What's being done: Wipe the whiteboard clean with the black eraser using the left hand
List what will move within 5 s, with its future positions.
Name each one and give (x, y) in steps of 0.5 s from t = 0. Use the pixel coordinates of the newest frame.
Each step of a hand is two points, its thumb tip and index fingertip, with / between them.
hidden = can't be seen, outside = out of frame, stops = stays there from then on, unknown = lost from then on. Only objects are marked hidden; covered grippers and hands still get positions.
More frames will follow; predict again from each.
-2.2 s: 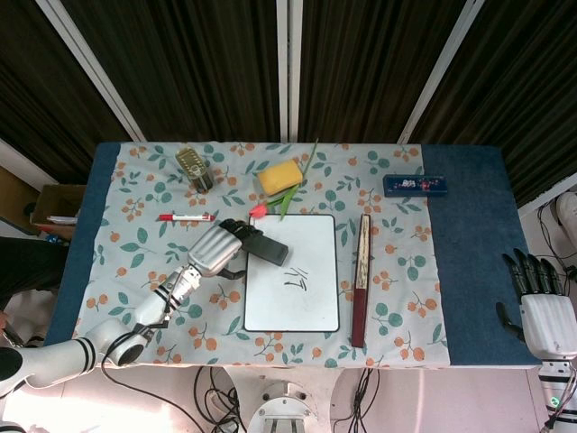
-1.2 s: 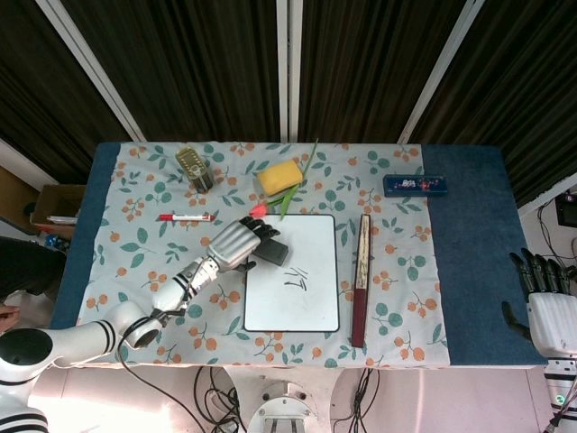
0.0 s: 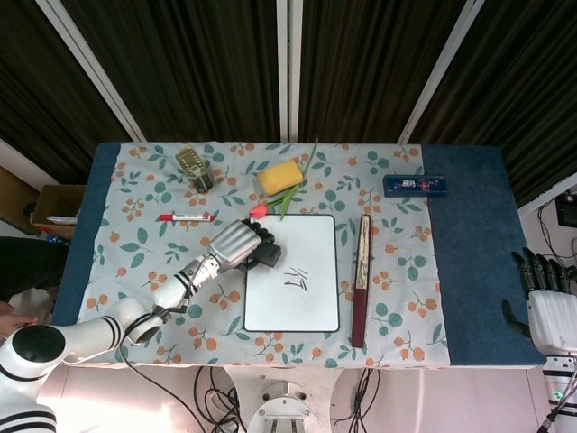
black eraser: (259, 251) (266, 252) (273, 276) (280, 299) (284, 293) (286, 282) (289, 274) (291, 265) (293, 266) (302, 287) (304, 301)
left robot hand: (257, 262)/(273, 240) (263, 263)/(278, 241) (269, 286)/(286, 266) (274, 309)/(294, 289) (280, 303)/(299, 283) (284, 293)/(301, 271) (287, 285)/(304, 263) (290, 276)/(307, 254) (293, 277)/(309, 255) (299, 298)/(318, 278) (300, 311)/(319, 292)
right robot hand: (504, 301)/(514, 253) (505, 300)/(514, 251) (506, 299)/(516, 250) (508, 298)/(518, 250) (511, 298)/(521, 250) (514, 296)/(525, 249) (516, 295)/(527, 248) stops
human hand: (37, 318)/(31, 326) (41, 315)/(36, 323) (41, 312)/(40, 320) stops

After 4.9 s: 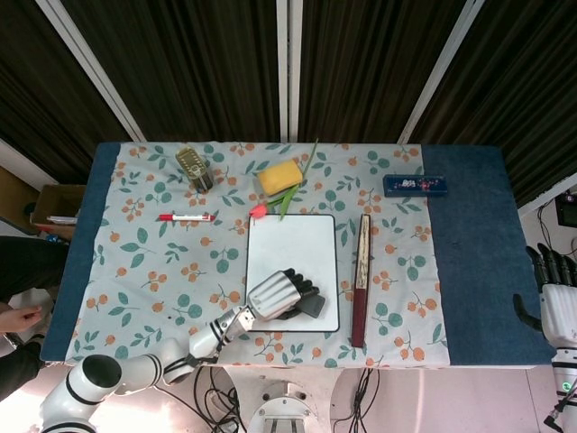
black eraser: (303, 300) (304, 294) (303, 278) (297, 265) (287, 254) (277, 269) (266, 288) (271, 292) (278, 280) (271, 255) (233, 240)
left robot hand: (299, 311)/(318, 291) (301, 304)/(320, 285) (301, 289)/(319, 269) (295, 276)/(313, 255) (287, 266)/(303, 243) (277, 280)/(292, 258) (265, 300)/(281, 277) (270, 304)/(286, 281) (278, 292)/(292, 269) (274, 267)/(286, 243) (238, 253)/(246, 227)
right robot hand: (517, 295)/(528, 247) (519, 296)/(531, 248) (521, 296)/(533, 248) (522, 296)/(534, 248) (521, 297)/(534, 248) (518, 298)/(530, 250) (513, 300)/(524, 251) (513, 300)/(524, 252) (515, 299)/(527, 251) (514, 298)/(525, 250) (507, 298)/(516, 250)

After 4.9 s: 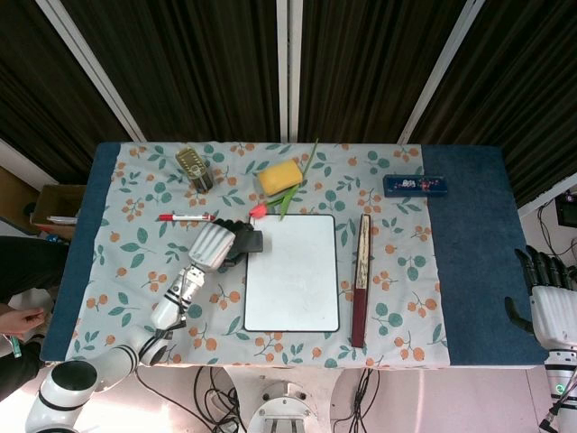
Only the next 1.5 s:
black eraser: (240, 241) (207, 236) (206, 238) (206, 241)
left robot hand: (244, 254)/(252, 228) (213, 250)/(219, 223) (209, 252)/(219, 216) (205, 256)/(205, 215)

